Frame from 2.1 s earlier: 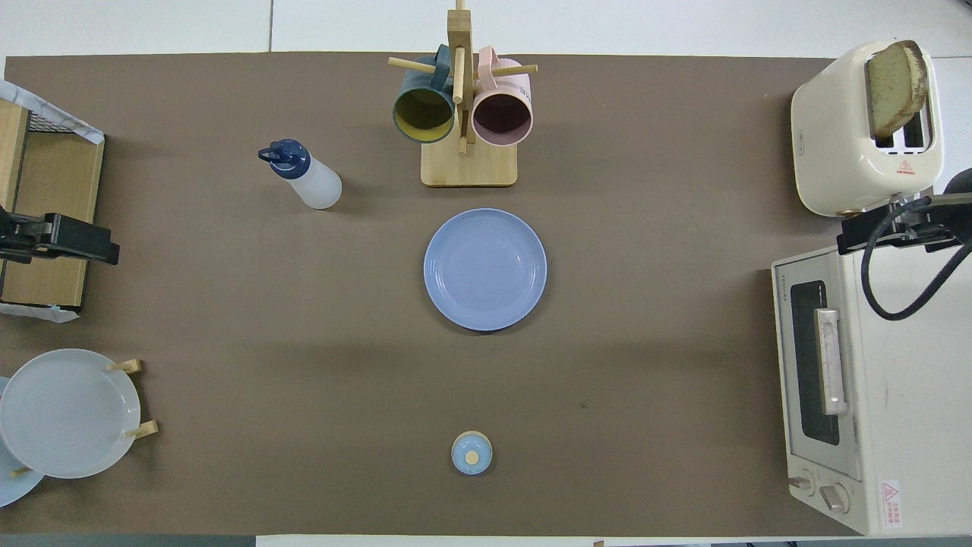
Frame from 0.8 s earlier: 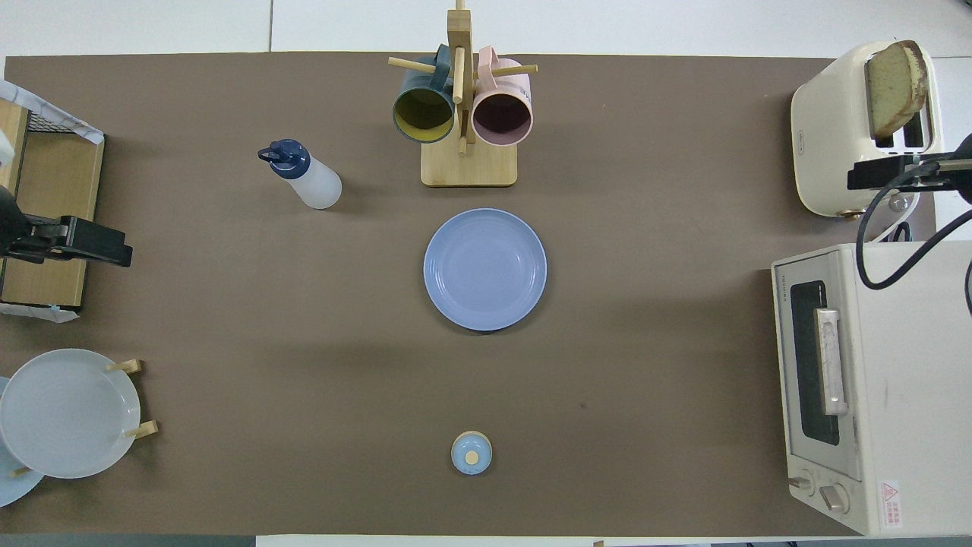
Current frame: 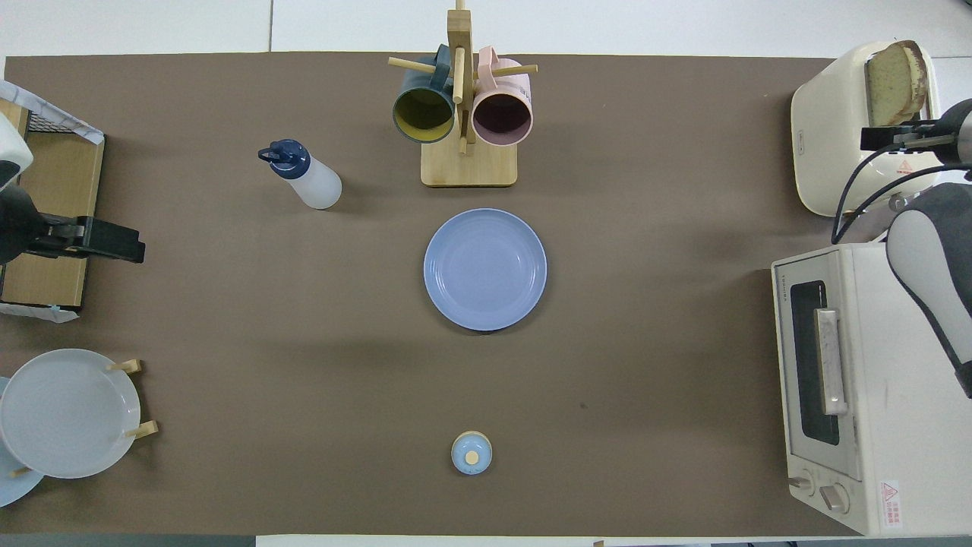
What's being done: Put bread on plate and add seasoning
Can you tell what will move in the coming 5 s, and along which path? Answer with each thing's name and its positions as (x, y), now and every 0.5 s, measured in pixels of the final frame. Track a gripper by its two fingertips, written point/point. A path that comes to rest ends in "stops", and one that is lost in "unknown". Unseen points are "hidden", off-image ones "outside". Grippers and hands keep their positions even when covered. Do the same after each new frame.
slice of bread: (890, 93) (890, 93) (890, 93) (890, 93) (890, 93) (892, 91) (895, 81) (857, 82) (716, 141) (544, 219) (484, 243)
robot's left gripper: (136, 251)/(56, 248) (208, 248)/(134, 246) (276, 257)/(209, 256) (302, 262)/(241, 261) (326, 252)/(270, 251) (343, 251)/(290, 249) (348, 240)/(295, 237) (345, 219)/(292, 218) (337, 204)/(284, 205) (324, 186)/(270, 186) (327, 181)/(272, 182)
robot's right gripper: (948, 127)/(871, 133) (955, 113)/(881, 122) (952, 92)/(882, 102) (943, 90)/(889, 97) (936, 90)/(899, 96) (919, 88)/(911, 89) (929, 70)/(922, 72) (871, 73)/(864, 76) (702, 149)/(696, 151) (546, 215)/(541, 215) (477, 244)/(472, 245)

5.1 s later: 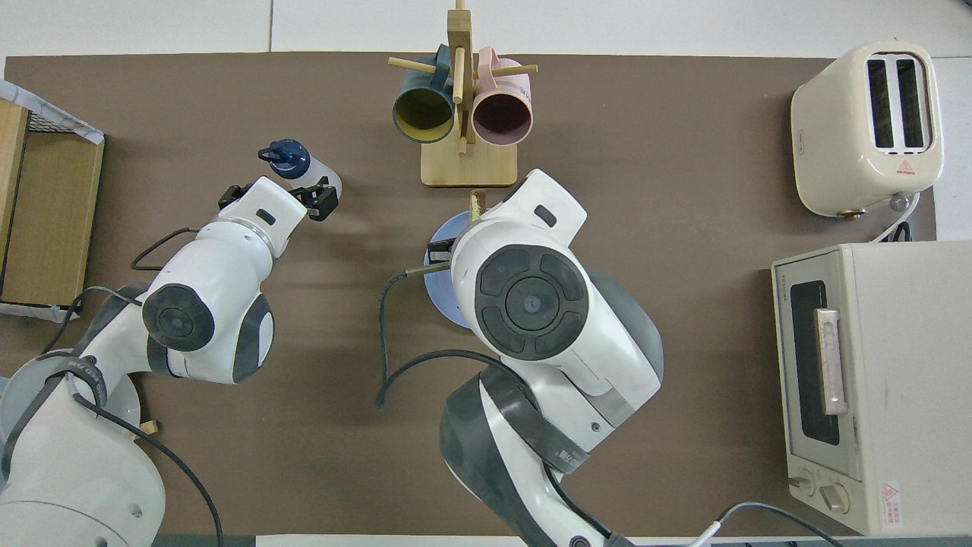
slice of bread: (478, 245) (461, 261) (480, 268) (497, 268) (511, 265) stops
squeeze bottle with blue cap: (305, 176) (305, 176) (304, 173) (302, 170) (302, 168) (300, 166) (292, 160) (285, 147) (278, 144) (247, 139) (213, 159)
robot's left gripper: (330, 182)/(275, 182) (334, 173)/(281, 178) (334, 162)/(281, 167) (332, 159)/(280, 165) (322, 157)/(290, 160) (317, 156)/(295, 159) (306, 146)/(284, 149) (302, 135)/(279, 138) (294, 137)/(269, 141) (268, 137)/(240, 134) (244, 159)/(216, 150)
robot's right gripper: (476, 246)/(471, 246) (466, 268)/(462, 268) (498, 275)/(494, 275) (529, 266)/(524, 266) (544, 266)/(540, 266) (545, 272)/(541, 272) (541, 268)/(537, 268) (546, 270)/(542, 269) (544, 271)/(540, 270) (543, 272)/(539, 272) (554, 273)/(515, 268)

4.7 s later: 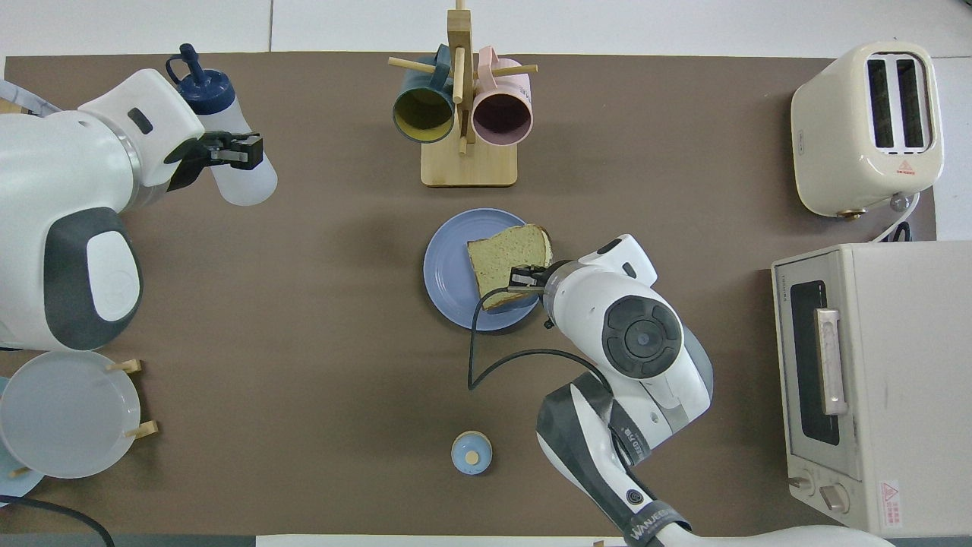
squeeze bottle with blue cap: (228, 135) (204, 175) (194, 209) (219, 245) (251, 266) (272, 279) (287, 292) (299, 305) (304, 314) stops
robot's left gripper: (255, 138)/(227, 133) (228, 181)/(201, 168) (223, 232)/(202, 212) (238, 268)/(224, 241) (271, 294)/(264, 263) (280, 307)/(276, 275) (292, 324)/(290, 292) (300, 336)/(299, 303) (302, 340)/(301, 307) stops
robot's right gripper: (547, 273)/(535, 271) (555, 274)/(500, 269) (555, 267)/(496, 260) (543, 256)/(481, 237) (543, 253)/(476, 226) (520, 261)/(442, 233) (413, 298)/(324, 280) (391, 290)/(328, 280) (378, 290)/(332, 284) (375, 292)/(337, 286) (371, 296)/(337, 292)

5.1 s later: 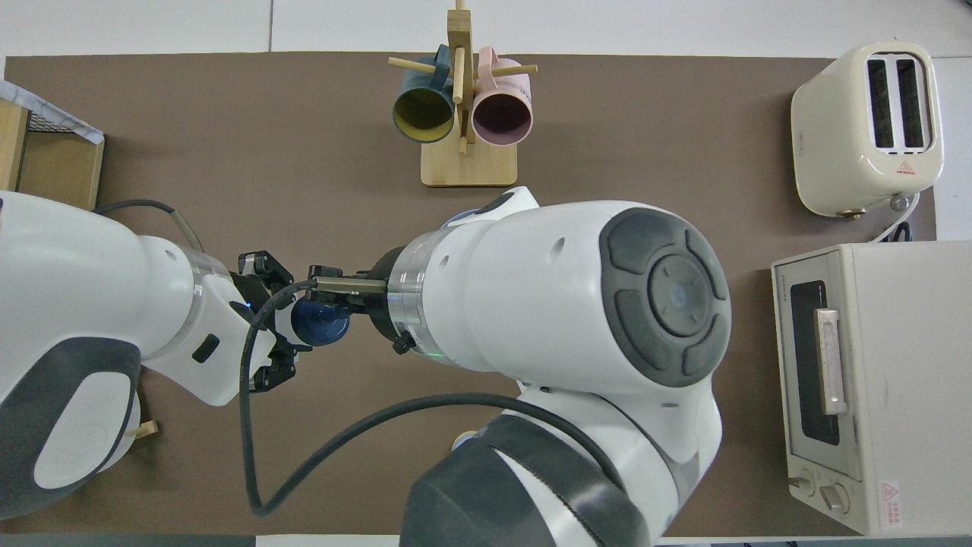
robot's right gripper: (368, 296)/(339, 292) (367, 296)/(340, 293) (362, 296)/(340, 293) (353, 292)/(349, 292) (352, 291)/(352, 291) (353, 290)/(352, 290) (355, 276)/(354, 275) (372, 297)/(308, 282) (351, 311)/(309, 303) (349, 309)/(316, 302) (345, 301)/(332, 299)

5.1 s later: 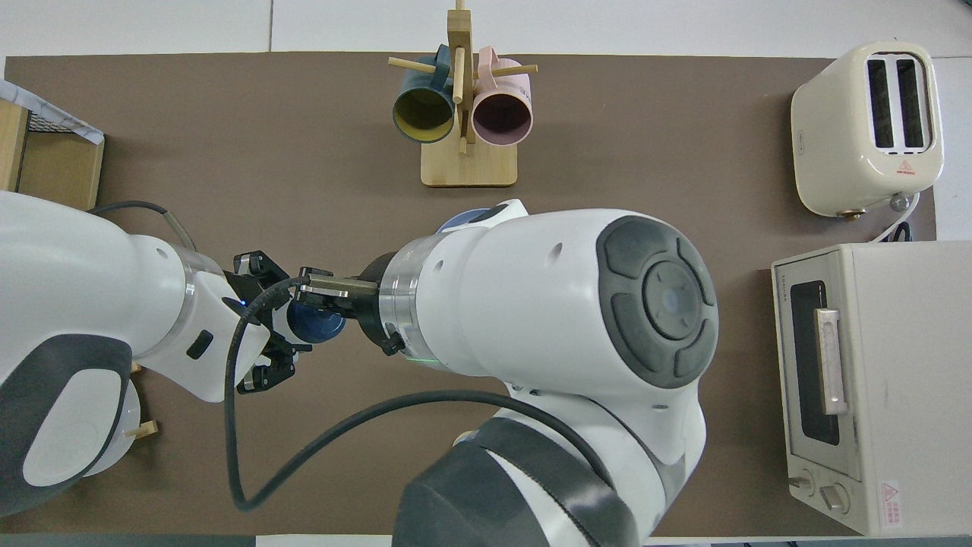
squeeze bottle with blue cap: (301, 318) (301, 318) (301, 318) (301, 314) (304, 303) (304, 301) (294, 297) (285, 293) (280, 289) stops
robot's left gripper: (303, 345)/(301, 313) (304, 346)/(302, 313) (304, 345)/(301, 313) (304, 342)/(301, 310) (303, 336)/(300, 303) (306, 340)/(303, 308) (298, 334)/(294, 302) (287, 327)/(282, 295) (283, 323)/(278, 291) (282, 317)/(277, 285) (290, 326)/(286, 294)
robot's right gripper: (345, 301)/(332, 299) (353, 302)/(323, 296) (345, 300)/(332, 297) (346, 295)/(334, 290) (352, 281)/(341, 275) (355, 281)/(342, 279) (343, 276)/(331, 269) (327, 266)/(319, 256) (321, 262)/(315, 250) (316, 249)/(312, 236) (314, 210)/(312, 197)

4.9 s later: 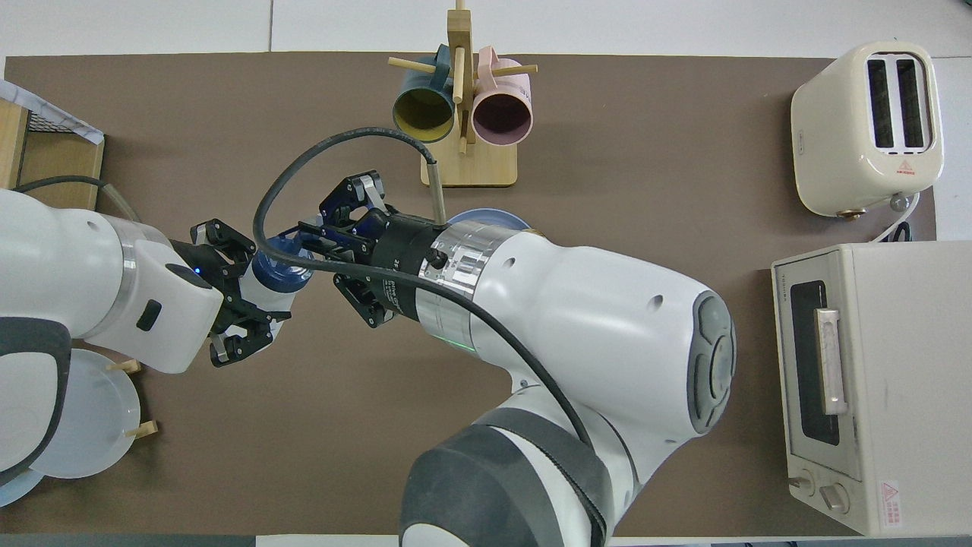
squeeze bottle with blue cap: (272, 281) (304, 308) (307, 311) (296, 295) (295, 282) (310, 259) (355, 243) hidden (398, 284) (404, 280) (395, 278)
robot's left gripper: (281, 315)/(275, 283) (306, 340)/(302, 308) (306, 344)/(303, 313) (294, 327)/(289, 295) (282, 302)/(275, 269) (293, 272)/(285, 240) (343, 264)/(337, 234) (377, 276)/(372, 247) (388, 288)/(385, 261) (376, 285)/(376, 257) (368, 283)/(370, 255)
robot's right gripper: (314, 230)/(311, 217) (318, 207)/(316, 179) (375, 254)/(337, 177) (561, 224)/(500, 188) (724, 225)/(652, 218) (840, 253)/(757, 253) (877, 262)/(793, 265) (898, 261)/(813, 263) (901, 255)/(815, 258) (908, 254)/(822, 258) (923, 254)/(837, 256)

